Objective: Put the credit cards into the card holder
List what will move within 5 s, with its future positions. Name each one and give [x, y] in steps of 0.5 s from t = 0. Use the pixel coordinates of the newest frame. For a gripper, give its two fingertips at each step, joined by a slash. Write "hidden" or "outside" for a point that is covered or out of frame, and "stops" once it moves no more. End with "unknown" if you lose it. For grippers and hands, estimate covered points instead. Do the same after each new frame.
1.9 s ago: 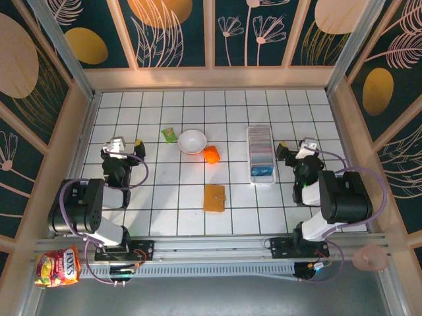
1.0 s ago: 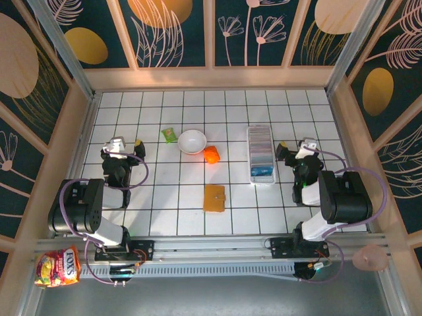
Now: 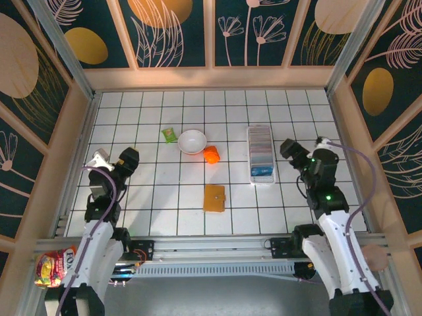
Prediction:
orange card holder: [214, 198] [214, 198] [214, 198] [215, 198] [215, 198] [216, 190] [214, 174] [213, 163] [212, 163] [211, 164] [210, 165]
robot's left gripper: [124, 159]/[133, 149] [167, 182]/[178, 176] [179, 189]/[187, 186] [194, 198]/[201, 196] [206, 201]/[212, 200] [213, 197]/[213, 197] [208, 176]/[208, 176] [207, 166]/[207, 166] [205, 167]/[205, 167] stops
robot's right gripper: [287, 142]/[303, 153] [227, 173]/[233, 174] [224, 185]/[224, 185] [225, 190]/[225, 190] [225, 191]/[225, 191] [229, 190]/[229, 190] [235, 162]/[245, 165] [223, 164]/[234, 164] [214, 167]/[222, 166] [211, 167]/[221, 166] [224, 160]/[230, 161]

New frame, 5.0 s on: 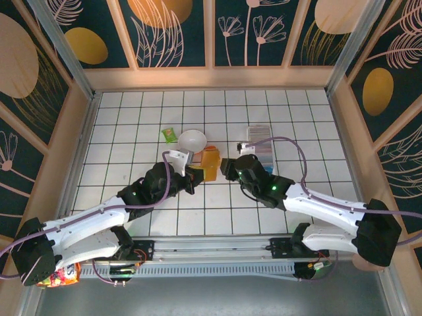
orange card holder: [210, 165] [209, 167] [208, 172] [208, 182] [208, 192] [205, 197] [204, 197] [206, 196] [203, 196] [207, 198] [209, 199]
robot's left gripper: [204, 169]/[204, 169] [201, 168]/[201, 168] [203, 173]/[203, 173] [203, 174]/[203, 174] [202, 187]/[204, 187] [188, 194]/[201, 193] [189, 187]/[205, 187] [190, 188]/[199, 188] [186, 195]/[190, 195] [190, 199]/[192, 199] [192, 198]/[194, 198]
robot's right gripper: [224, 160]/[230, 161] [226, 164]/[236, 164] [219, 170]/[227, 169] [222, 171]/[223, 171] [221, 185]/[221, 185] [218, 195]/[218, 195] [216, 195]/[216, 195] [219, 194]/[219, 194] [231, 191]/[231, 191] [233, 193]/[238, 194] [233, 186]/[241, 186]

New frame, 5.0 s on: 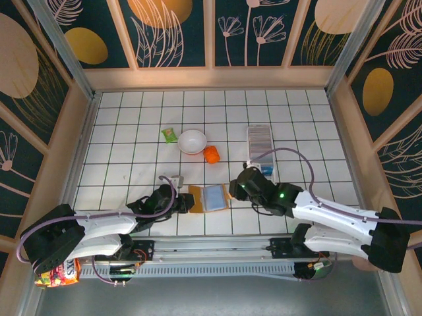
robot's left gripper: [192, 198]/[194, 198] [186, 195]/[194, 195] [184, 199]/[189, 199] [185, 202]/[187, 202] stops
robot's right gripper: [233, 186]/[240, 186] [213, 198]/[220, 198] [217, 203]/[223, 203] [215, 204]/[222, 204] [211, 203]/[221, 202] [208, 203]/[218, 203] [201, 203]/[211, 203] [206, 201]/[216, 201] [209, 204]/[219, 204] [199, 203]/[209, 204] [192, 204]/[201, 205]

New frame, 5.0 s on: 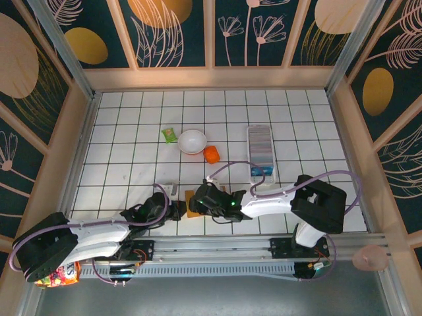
robot's left gripper: [186, 205]/[186, 205] [186, 205]/[186, 205] [179, 199]/[188, 199] [168, 187]/[184, 184] [174, 189]/[186, 187] [177, 192]/[183, 191] [178, 193]/[183, 193] [177, 195]/[183, 194] stops
robot's right gripper: [193, 204]/[202, 205] [182, 198]/[190, 198] [207, 185]/[216, 185] [214, 170]/[228, 150] [257, 157]/[260, 140] [263, 174]/[262, 156] [261, 172]/[259, 156] [261, 170]/[260, 160] [261, 165]/[260, 160] stops

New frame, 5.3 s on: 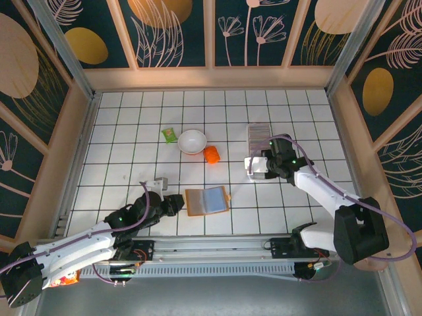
blue credit card: hidden hidden hidden [217, 185] [211, 197] [211, 197] [210, 198] stops
robot's left gripper: [178, 197]/[183, 197] [179, 197]/[183, 196] [181, 195]/[182, 195] [190, 198]/[190, 198] [190, 201]/[190, 201] stops
robot's right gripper: [261, 162]/[261, 162] [261, 162]/[261, 162] [247, 155]/[247, 155] [217, 191]/[217, 191] [215, 197]/[215, 197] [212, 195]/[212, 195] [212, 197]/[212, 197] stops

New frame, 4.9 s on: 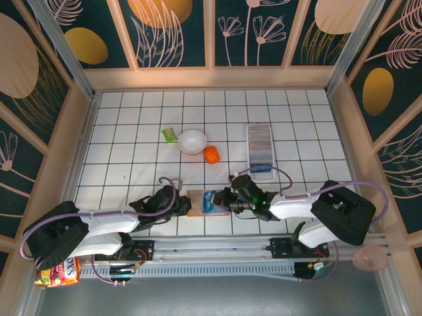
blue credit card: [210, 201] [208, 201] [208, 202] [210, 202] [207, 203] [204, 203] [201, 204] [198, 204] [195, 205] stops
robot's left gripper: [190, 203]/[190, 203] [190, 202]/[190, 202] [190, 202]/[190, 202] [190, 202]/[190, 202] [191, 202]/[191, 202] [188, 202]/[191, 202] [187, 204]/[189, 204] [186, 204]/[188, 204] [181, 204]/[189, 203] [176, 203]/[186, 202] [177, 206]/[186, 206]
robot's right gripper: [213, 201]/[213, 201] [211, 200]/[211, 200] [212, 202]/[212, 202] [212, 202]/[212, 202] [211, 202]/[211, 202] [213, 204]/[214, 204] [209, 204]/[209, 204] [203, 204]/[203, 204] [208, 201]/[212, 202] [209, 207]/[216, 209] [207, 207]/[214, 210]

